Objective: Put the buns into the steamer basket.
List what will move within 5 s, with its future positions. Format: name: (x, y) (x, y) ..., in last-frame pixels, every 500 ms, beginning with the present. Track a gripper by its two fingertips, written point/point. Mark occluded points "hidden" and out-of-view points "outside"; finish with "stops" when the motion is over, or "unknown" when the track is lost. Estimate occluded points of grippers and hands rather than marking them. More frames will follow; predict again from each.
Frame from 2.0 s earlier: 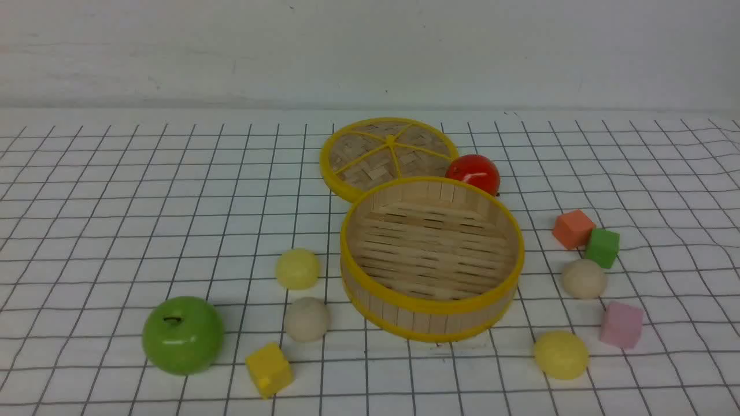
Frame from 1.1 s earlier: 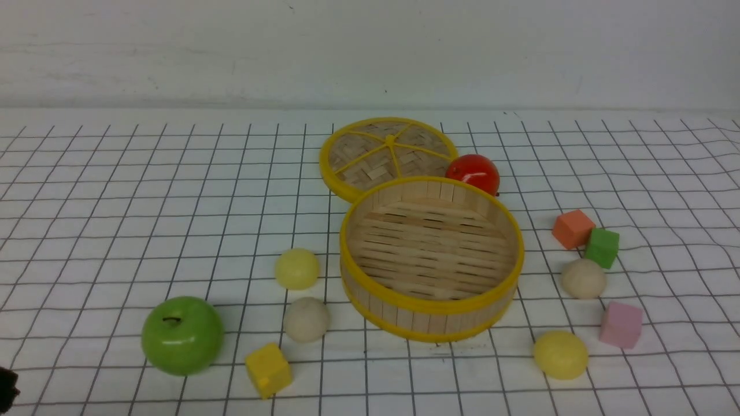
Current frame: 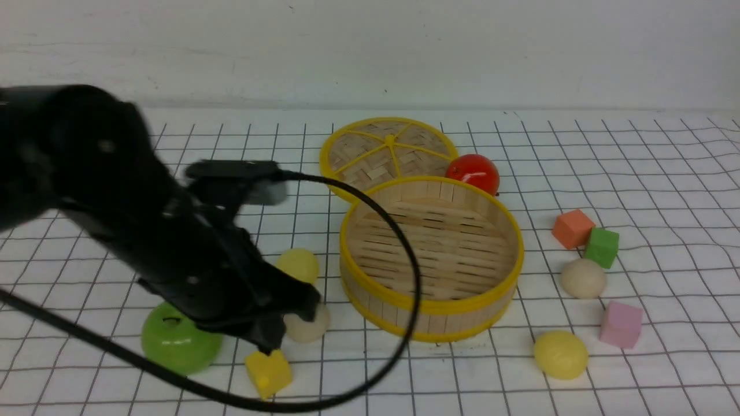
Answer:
white bun: (306, 319) (306, 319) (306, 320) (327, 295) (364, 253) (412, 274) (426, 278) stops
robot's left gripper: (266, 334)/(266, 334) (308, 294)/(318, 298) (291, 308)/(318, 317) (310, 316)/(315, 318) (351, 249)/(352, 250) (418, 276)/(433, 282) (332, 209)/(372, 224) (273, 252)/(297, 259) (280, 259)/(305, 266) (279, 246)/(305, 253) (288, 268)/(312, 274)

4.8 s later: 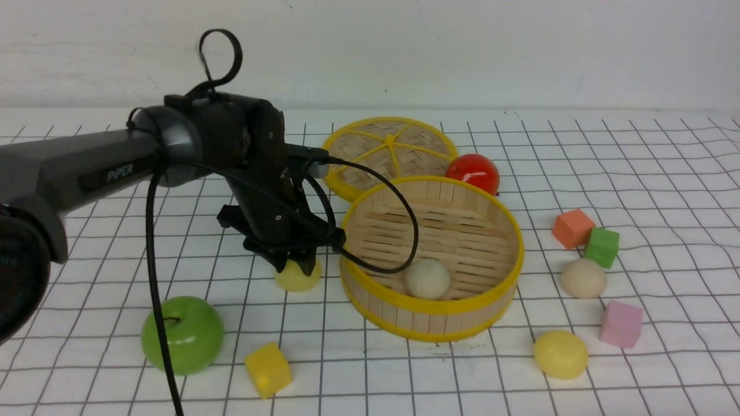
yellow bun: (297, 270) (297, 269) (374, 238) (405, 234) (406, 240) stops
yellow bun: (561, 354) (561, 354) (561, 354) (561, 354) (561, 354) (561, 354) (561, 354) (561, 354) (561, 354) (555, 349) (526, 312)
robot's left gripper: (287, 263)/(312, 269) (297, 264)/(298, 265) (367, 201)/(367, 201) (393, 227)/(421, 237) (336, 144)/(361, 148) (139, 365)/(139, 365) outside outside stops
robot's right gripper: outside outside outside outside outside outside outside (643, 369)/(646, 368) (546, 336)/(580, 330) (543, 344)/(570, 340) (561, 348)/(563, 347)

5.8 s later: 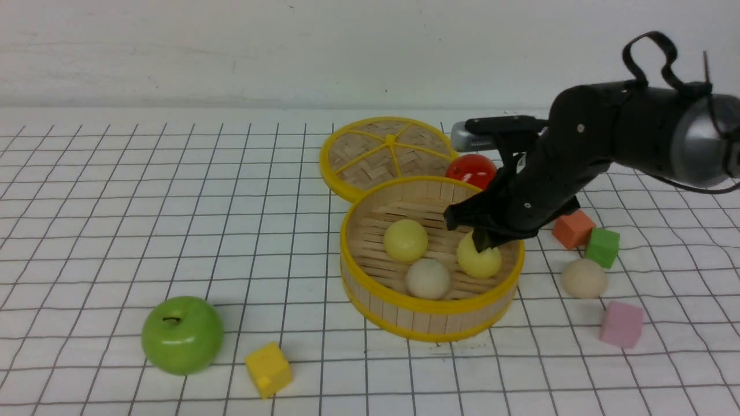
white bun: (584, 278) (584, 278) (584, 278) (584, 279) (529, 247) (454, 209) (447, 221) stops
robot's right gripper: (478, 241)/(484, 240) (478, 207)/(521, 201) (563, 253)/(594, 254) (568, 264)/(592, 265) (569, 235)/(571, 235) (448, 198)/(454, 198) (449, 184)/(487, 184) (615, 208)/(621, 208) outside outside outside

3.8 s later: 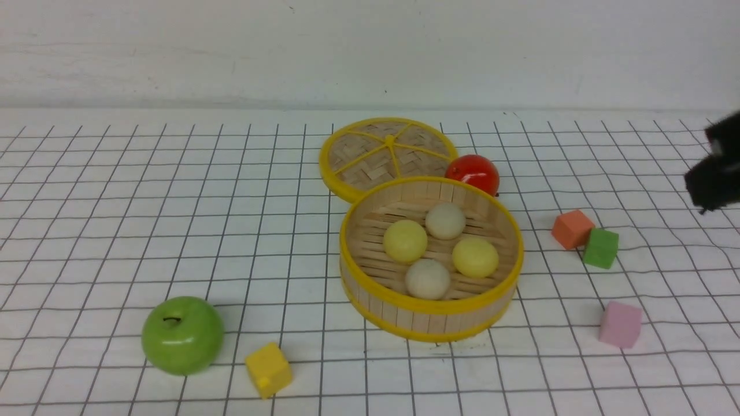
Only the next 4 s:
robot's left gripper: outside outside outside outside (16, 391)/(21, 391) outside stops
robot's right gripper: (697, 185)/(697, 185) outside outside outside stops

